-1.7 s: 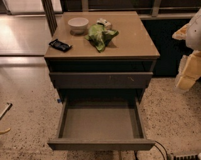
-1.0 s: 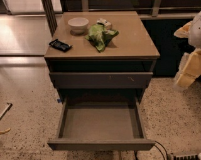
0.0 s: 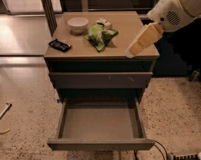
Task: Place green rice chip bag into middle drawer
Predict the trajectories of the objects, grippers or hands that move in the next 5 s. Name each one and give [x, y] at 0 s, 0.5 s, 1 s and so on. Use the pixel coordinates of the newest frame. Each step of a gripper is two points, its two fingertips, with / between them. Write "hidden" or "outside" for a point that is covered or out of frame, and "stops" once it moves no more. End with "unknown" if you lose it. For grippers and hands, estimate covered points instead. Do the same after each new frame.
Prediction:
robot gripper: [128, 56]/[128, 51] [115, 49]/[115, 44] [107, 48]/[108, 44] [103, 50]/[104, 46] [102, 50]/[102, 46] [102, 49]/[103, 45] [102, 46]/[102, 43] [99, 44]/[100, 40] [96, 40]/[98, 37] [96, 38]/[98, 34] [98, 37]/[99, 33]

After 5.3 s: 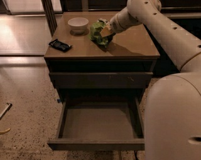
green rice chip bag: [102, 34] [102, 34] [101, 35] [100, 43] [89, 61] [80, 76] [80, 78] [81, 91] [82, 104] [79, 113] [76, 120]
robot gripper: [101, 35]/[102, 32] [103, 34]/[104, 31] [105, 34]/[106, 31] [107, 43]/[107, 38] [97, 59]/[98, 54] [88, 73]/[88, 67] [87, 74]/[87, 69] [85, 87]/[86, 82] [85, 101]/[85, 97] [81, 109]/[82, 106] [76, 116]/[78, 113]

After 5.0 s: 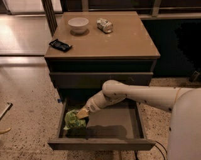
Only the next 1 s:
green rice chip bag: [76, 120] [77, 124] [79, 127]
robot gripper: [76, 116]/[78, 113] [74, 121]/[76, 117] [73, 127]/[74, 122]

